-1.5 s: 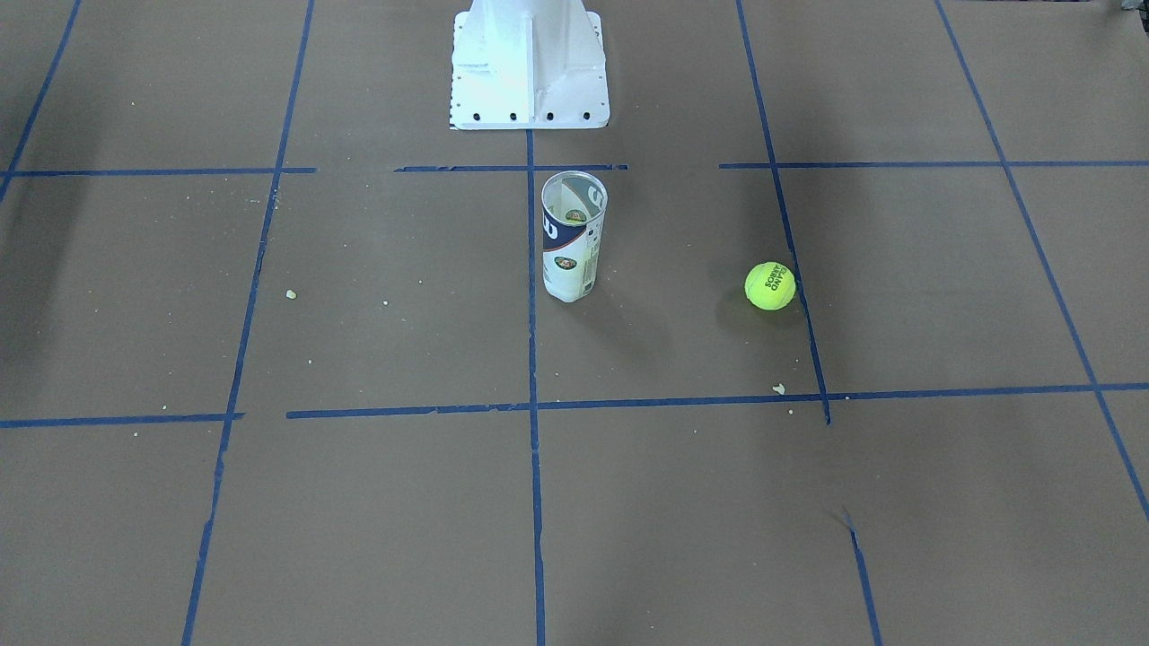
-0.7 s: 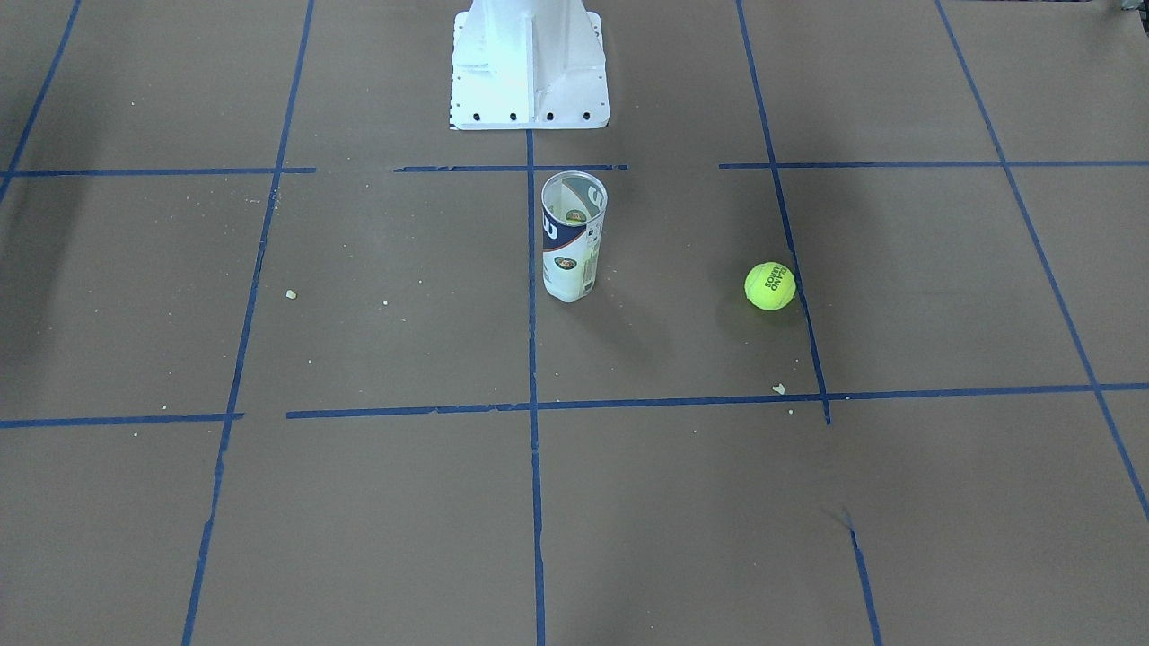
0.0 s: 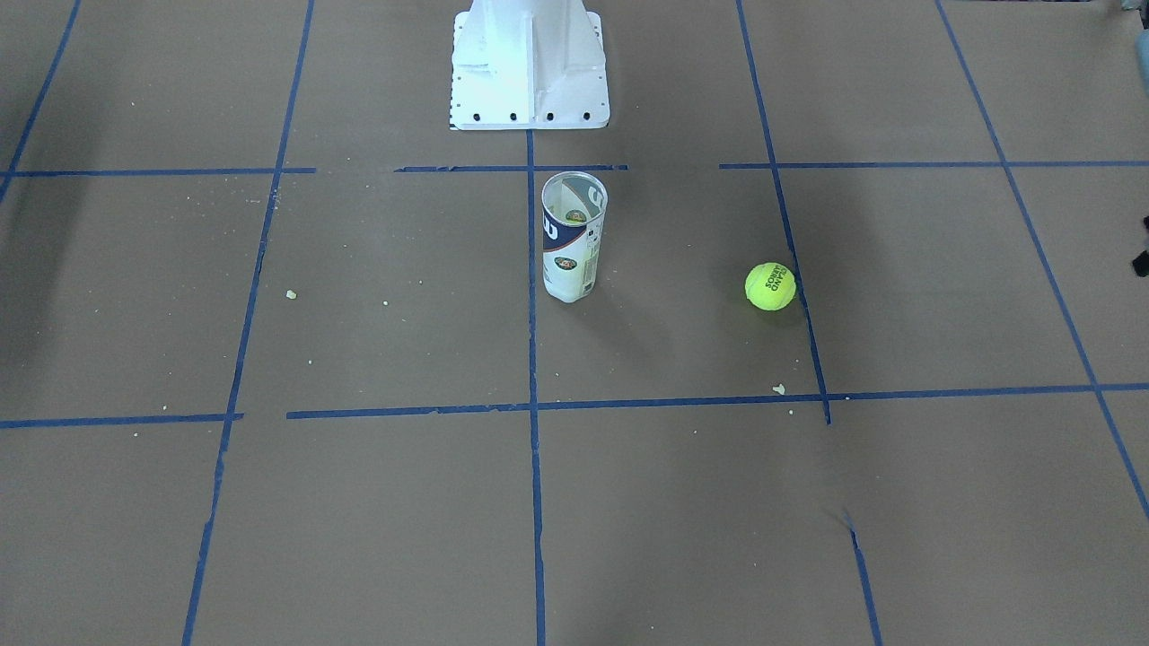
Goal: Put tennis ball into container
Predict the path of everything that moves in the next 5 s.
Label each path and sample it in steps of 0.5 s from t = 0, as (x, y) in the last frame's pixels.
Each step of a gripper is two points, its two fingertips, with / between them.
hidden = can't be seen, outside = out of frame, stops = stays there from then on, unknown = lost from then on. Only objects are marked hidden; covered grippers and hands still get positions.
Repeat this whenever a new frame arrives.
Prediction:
yellow tennis ball: (770, 285) (770, 285) (770, 285) (770, 285) (770, 285) (770, 285) (769, 280) (760, 262) (731, 216) (703, 169) (618, 171)
robot's left gripper: outside/(1138, 272) (989, 314)/(917, 303) (859, 310)/(795, 307) (815, 300)/(756, 300) (807, 301)/(749, 302) (802, 301)/(745, 302) (789, 302)/(748, 302) (784, 283)/(745, 282) (789, 238)/(744, 238) (735, 188)/(686, 192) (629, 185)/(580, 195)

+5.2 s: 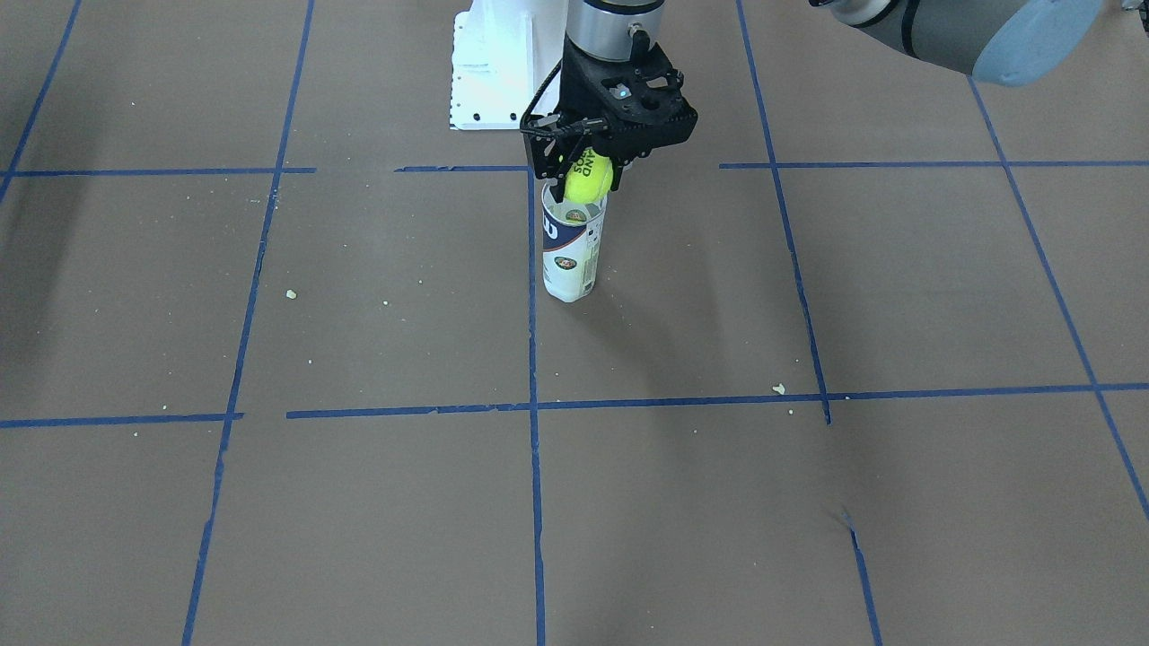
yellow tennis ball: (585, 176) (582, 187) (578, 198) (575, 209) stops
robot's left gripper: (610, 190)/(561, 201) (599, 194)/(552, 205) (616, 189)/(550, 204) (636, 180)/(562, 189) (792, 236)/(710, 227) (1083, 284)/(993, 264) outside/(1139, 222) outside outside outside outside

